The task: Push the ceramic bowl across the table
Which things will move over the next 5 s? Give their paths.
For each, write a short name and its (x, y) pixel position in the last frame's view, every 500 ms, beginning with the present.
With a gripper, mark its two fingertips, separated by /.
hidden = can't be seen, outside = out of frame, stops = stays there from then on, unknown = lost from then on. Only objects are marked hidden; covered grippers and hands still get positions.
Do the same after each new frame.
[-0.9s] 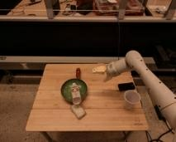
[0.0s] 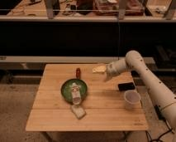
green ceramic bowl: (74, 91) (74, 91) (74, 91) (74, 91) (74, 91) (74, 91) (74, 91) (74, 91) (73, 91) (71, 91) (68, 93)
small plastic bottle with white label: (76, 94) (76, 94) (76, 94) (76, 94) (76, 94) (76, 94) (76, 94) (75, 94) (74, 94) (73, 94) (70, 95)
robot's right gripper: (102, 80)/(91, 73) (102, 80)/(91, 73) (102, 80)/(91, 73) (103, 80)/(92, 74) (101, 83)/(96, 82) (90, 85)/(89, 85) (89, 86)/(88, 86) (89, 88)/(88, 88) (88, 88)/(88, 89) (86, 87)/(85, 87) (84, 86)/(83, 86)

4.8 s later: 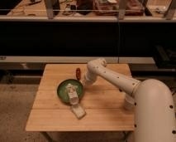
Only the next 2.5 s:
green ceramic bowl: (70, 92) (64, 94) (57, 96) (51, 99) (43, 102) (39, 103)
small plastic bottle with white label: (72, 94) (66, 97) (59, 99) (52, 102) (43, 105) (39, 107)
robot's right gripper: (85, 86)/(84, 86) (82, 87)/(81, 87) (75, 88)/(74, 88) (67, 92)/(66, 92) (58, 96)/(57, 96) (56, 96)/(55, 97)

